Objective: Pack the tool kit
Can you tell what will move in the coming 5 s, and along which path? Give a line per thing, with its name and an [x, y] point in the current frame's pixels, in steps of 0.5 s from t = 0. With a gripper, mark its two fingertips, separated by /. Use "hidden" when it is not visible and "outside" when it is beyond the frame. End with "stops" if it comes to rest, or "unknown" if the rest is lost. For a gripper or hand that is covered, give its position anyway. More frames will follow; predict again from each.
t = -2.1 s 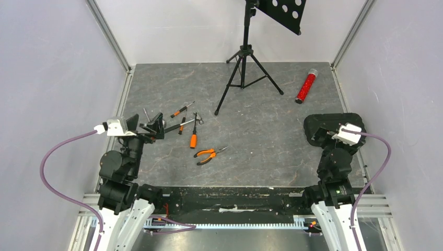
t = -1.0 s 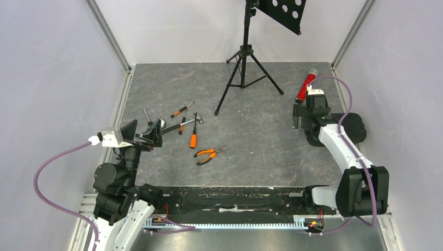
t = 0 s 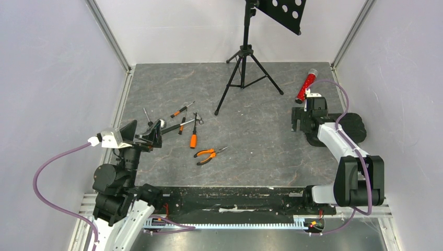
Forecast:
black tool case with orange latch: [335, 130] [328, 129] [295, 127] [286, 127] [274, 129] [256, 134] [256, 134] [257, 138] [260, 137] stops
robot's left gripper: [137, 119]/[159, 119] [138, 119]/[159, 119] [138, 119]/[159, 119] [138, 119]/[159, 119] [140, 119]/[161, 119] [165, 117]/[183, 118] [211, 134]/[224, 131] [235, 134]/[248, 129] [239, 130]/[252, 125] [236, 137]/[247, 131] [238, 139]/[248, 132]
robot's right gripper: [295, 127]/[315, 128] [292, 123]/[311, 123] [255, 125]/[271, 121] [299, 110]/[318, 114] [284, 128]/[299, 132] [272, 136]/[288, 136] [261, 127]/[276, 123] [262, 139]/[276, 136] [265, 145]/[279, 142] [262, 129]/[274, 128] [267, 134]/[274, 135]

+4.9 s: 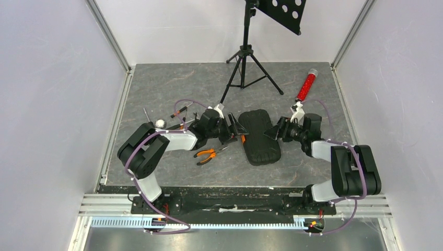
black tool case with orange latch: [260, 137] [262, 138] [262, 139] [261, 138] [260, 136] [262, 135] [266, 133] [268, 132] [268, 132] [272, 129] [281, 125]
robot's left gripper: [238, 139]/[248, 132] [240, 139]/[249, 132] [243, 144]/[249, 137] [244, 144]/[249, 136] [243, 143]/[249, 136] [243, 143]/[250, 135] [247, 141]/[254, 133] [252, 138]/[257, 131] [252, 137]/[256, 131] [245, 136]/[251, 132] [239, 136]/[242, 135]
robot's right gripper: [265, 133]/[273, 134] [271, 134]/[275, 136] [272, 134]/[275, 136] [272, 134]/[276, 135] [270, 129]/[276, 129] [276, 127]/[278, 128] [279, 127]/[281, 127] [280, 127]/[282, 127] [281, 126]/[283, 126] [279, 125]/[281, 126] [291, 135]/[294, 135]

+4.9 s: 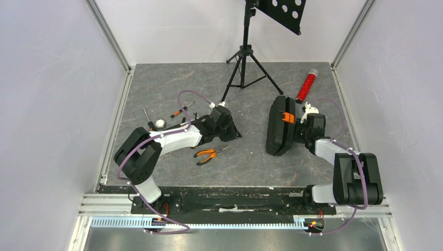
black tool case with orange latch: [281, 125] [278, 125] [270, 123] [267, 122] [257, 131] [253, 134] [256, 134] [259, 138] stops
robot's left gripper: [240, 136]/[241, 136] [244, 133]/[251, 131] [251, 131]/[258, 128] [255, 134]/[261, 131] [254, 156]/[259, 153] [240, 153]/[249, 148] [236, 142]/[248, 136] [239, 140]/[252, 134] stops
robot's right gripper: [291, 135]/[294, 135] [292, 138]/[298, 139] [286, 123]/[297, 124] [276, 121]/[287, 122] [259, 130]/[269, 128] [262, 132]/[275, 129] [257, 131]/[269, 126] [262, 142]/[275, 139] [268, 137]/[280, 135] [270, 138]/[275, 137] [273, 138]/[275, 138]

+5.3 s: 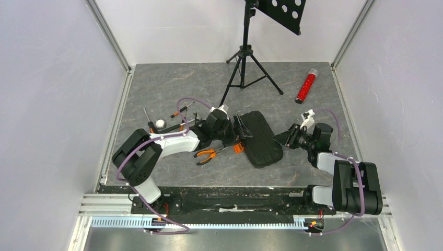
robot's left gripper: [239, 142]/[252, 135] [240, 142]/[252, 135] [243, 142]/[254, 134] [256, 131]/[267, 123] [254, 128]/[266, 121] [233, 137]/[246, 131] [234, 138]/[247, 132] [236, 139]/[248, 133] [237, 141]/[249, 135] [241, 137]/[253, 131] [241, 137]/[253, 130]
robot's right gripper: [273, 138]/[275, 138] [273, 138]/[275, 139] [274, 139]/[277, 140] [271, 138]/[278, 139] [270, 139]/[280, 139] [269, 128]/[277, 126] [267, 133]/[273, 131] [269, 132]/[272, 132] stops

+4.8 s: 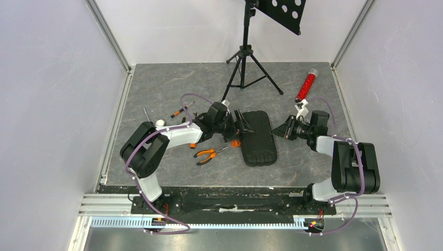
black tool case with orange latch: [258, 139] [259, 137] [258, 141] [256, 143] [256, 143] [256, 142] [256, 140] [255, 138] [255, 136] [259, 134] [270, 132]
robot's left gripper: [241, 138]/[253, 130] [243, 136]/[255, 129] [258, 128]/[269, 121] [252, 121]/[262, 114] [232, 141]/[241, 136] [235, 150]/[240, 147] [240, 144]/[240, 144] [241, 137]/[241, 137] [239, 141]/[239, 141] [238, 142]/[238, 142] [242, 141]/[242, 141]
robot's right gripper: [271, 132]/[272, 133] [270, 131]/[272, 131] [268, 128]/[275, 128] [268, 129]/[284, 126] [261, 138]/[277, 129] [253, 144]/[269, 134] [250, 143]/[267, 133] [245, 142]/[261, 131] [254, 137]/[271, 128] [273, 133]/[287, 128] [287, 132]/[306, 130]

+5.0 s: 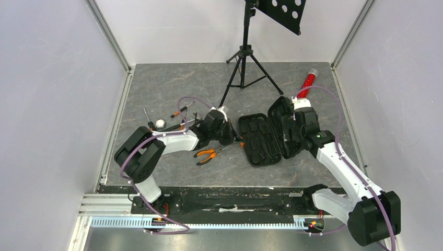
robot's left gripper: [242, 141]/[242, 141] [235, 135]/[244, 133] [232, 128]/[240, 127] [250, 147]/[253, 146] [242, 140]/[244, 140] [233, 124]/[243, 122] [192, 135]/[204, 132] [181, 122]/[191, 119] [177, 107]/[183, 107] [175, 113]/[181, 112] [178, 113]/[181, 112]
robot's right gripper: [288, 133]/[307, 130] [294, 128]/[316, 128] [273, 132]/[291, 130] [275, 141]/[292, 140] [273, 142]/[290, 143] [272, 121]/[289, 119] [247, 142]/[261, 134] [244, 147]/[258, 140] [243, 151]/[256, 143] stops

